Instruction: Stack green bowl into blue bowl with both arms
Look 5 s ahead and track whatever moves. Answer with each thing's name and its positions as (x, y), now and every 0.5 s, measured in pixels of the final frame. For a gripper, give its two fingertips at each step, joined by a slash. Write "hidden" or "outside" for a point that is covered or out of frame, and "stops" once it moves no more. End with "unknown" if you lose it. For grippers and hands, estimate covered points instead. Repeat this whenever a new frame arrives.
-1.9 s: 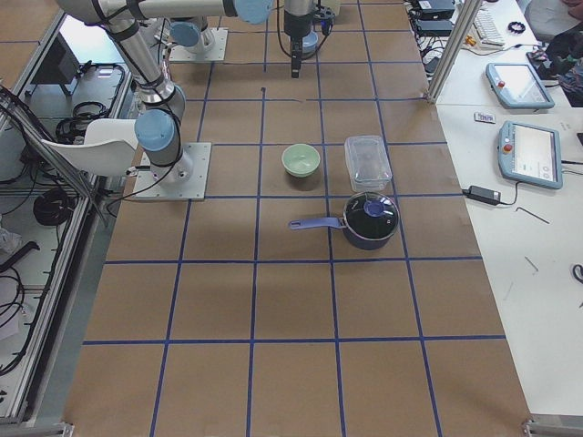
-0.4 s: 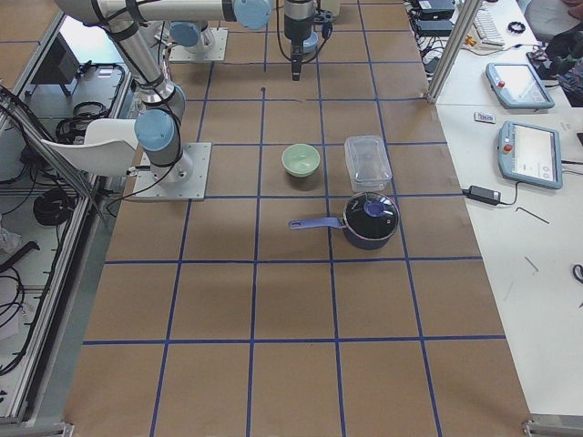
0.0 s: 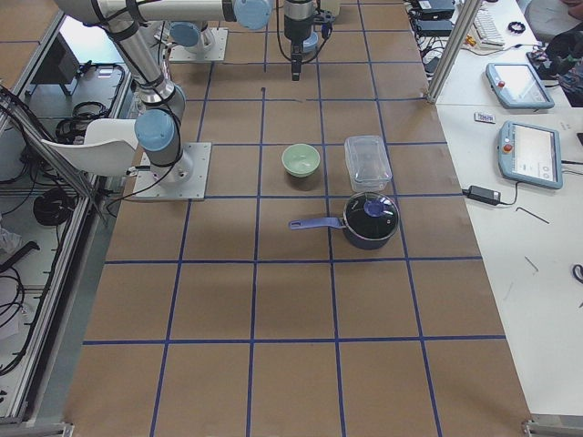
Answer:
robot's left gripper: outside outside outside outside outside (305, 8)/(307, 19) (302, 29)/(303, 37) (301, 36)/(302, 38) (309, 39)/(309, 39) (312, 55)/(312, 55) (305, 75)/(305, 76)
robot's right gripper: (297, 63)/(296, 80) (296, 63)/(296, 80) (296, 63)/(295, 81) (296, 63)/(295, 81) (295, 64)/(295, 81) (298, 67)/(298, 84) (311, 80)/(310, 98) (312, 112)/(309, 130) (308, 128)/(305, 145) (306, 134)/(303, 152) (304, 140)/(302, 155)

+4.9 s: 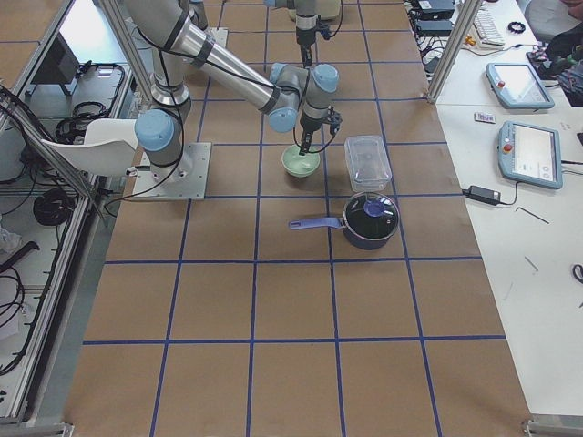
green bowl: (301, 160) (302, 161) (303, 161) (307, 140) (311, 117) (308, 103) (303, 89) (301, 81) (303, 84) stops
robot's left gripper: (306, 73)/(306, 73) (301, 80)/(302, 81) (301, 79)/(302, 81) (313, 45)/(316, 55) outside/(320, 2) outside outside stops
robot's right gripper: (305, 139)/(302, 155) (302, 147)/(301, 154) (304, 149)/(304, 150) (314, 134)/(313, 135) (315, 105)/(314, 106) (313, 82)/(312, 83) (309, 74)/(308, 75) (306, 73)/(306, 74) (309, 73)/(308, 74) (316, 67)/(309, 76) (325, 64)/(317, 77)

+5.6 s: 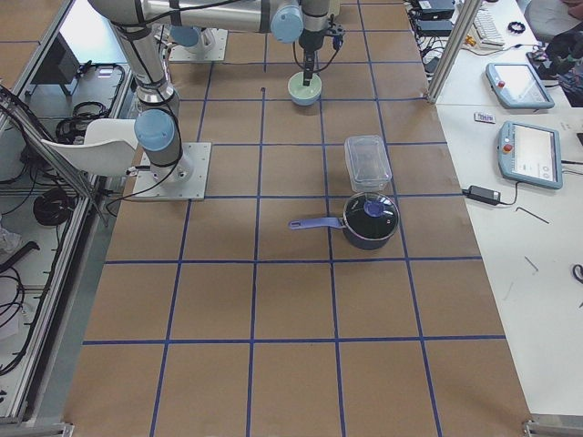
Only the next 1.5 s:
robot's right gripper: (308, 69)/(307, 85) (295, 69)/(295, 86) (291, 69)/(291, 86) (289, 68)/(288, 85)

